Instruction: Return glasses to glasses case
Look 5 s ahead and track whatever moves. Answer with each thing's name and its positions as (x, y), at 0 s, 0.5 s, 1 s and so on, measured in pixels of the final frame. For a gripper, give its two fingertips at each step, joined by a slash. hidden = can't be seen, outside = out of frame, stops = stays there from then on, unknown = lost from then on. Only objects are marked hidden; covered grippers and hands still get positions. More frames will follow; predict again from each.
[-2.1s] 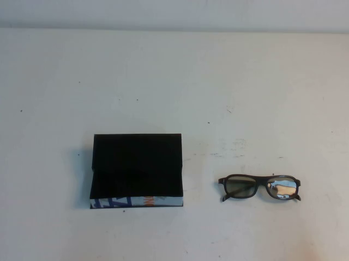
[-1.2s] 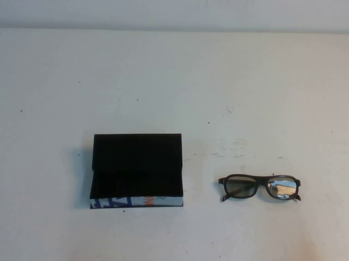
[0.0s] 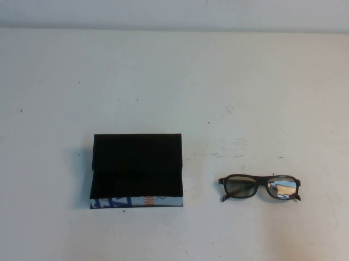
black-framed glasses: (260, 188) (260, 188) (260, 188) (260, 188) (260, 188) (260, 188) (260, 188) (260, 187) (246, 179) (229, 169) (167, 173)
robot's right gripper: outside (339, 223)/(339, 223) (305, 210)/(305, 210) (259, 198)/(260, 197) (268, 187)/(267, 167) (265, 193)/(262, 174) (261, 194)/(259, 176) (261, 193)/(259, 179) (263, 191)/(262, 186) (248, 183)/(247, 180) (152, 177)/(152, 173)

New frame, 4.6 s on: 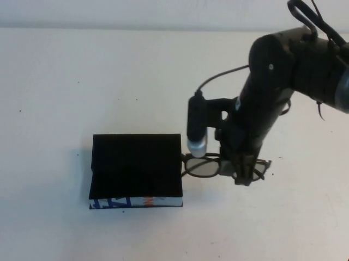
black-framed glasses: (226, 167) (152, 175) (138, 181) (138, 187) stops
robot's left gripper: outside outside outside outside outside outside outside outside outside outside (88, 212)/(88, 212)
robot's right gripper: (226, 171)/(226, 167) (141, 179)/(141, 175) (134, 181)/(134, 177) (137, 188)/(136, 184) (137, 191)/(137, 179) (140, 180)/(140, 166) (177, 150)/(180, 147) (227, 115)/(227, 115) (209, 116)/(209, 116) (200, 130)/(200, 130) (200, 124)/(200, 124)

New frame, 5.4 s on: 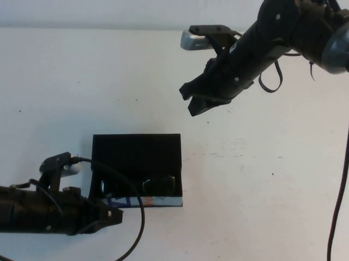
black glasses case: (137, 171) (137, 170) (137, 170) (137, 170) (138, 171) (138, 175) (136, 181) (135, 188) stops
robot's left gripper: (130, 217)/(131, 217) (140, 212)/(140, 212) (141, 212)/(141, 212) (141, 212)/(141, 212) (141, 212)/(141, 212) (141, 212)/(141, 212) (138, 211)/(138, 211) (114, 193)/(114, 193) (66, 150)/(66, 150) outside outside
robot's right gripper: (193, 110)/(193, 110) (168, 106)/(168, 106) (157, 124)/(157, 124) (153, 127)/(153, 127) (145, 129)/(145, 129) (149, 133)/(149, 133) (144, 160)/(144, 160) (150, 184)/(150, 184) (154, 185)/(154, 185) (199, 155)/(199, 155) (285, 179)/(285, 179)

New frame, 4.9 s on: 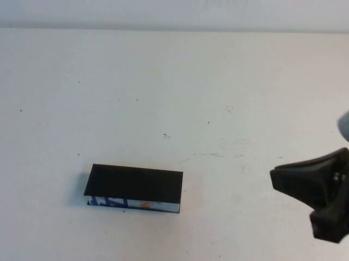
robot's right gripper: (273, 175)/(273, 175) (289, 218)/(289, 218) (344, 187)/(344, 187) outside outside stops

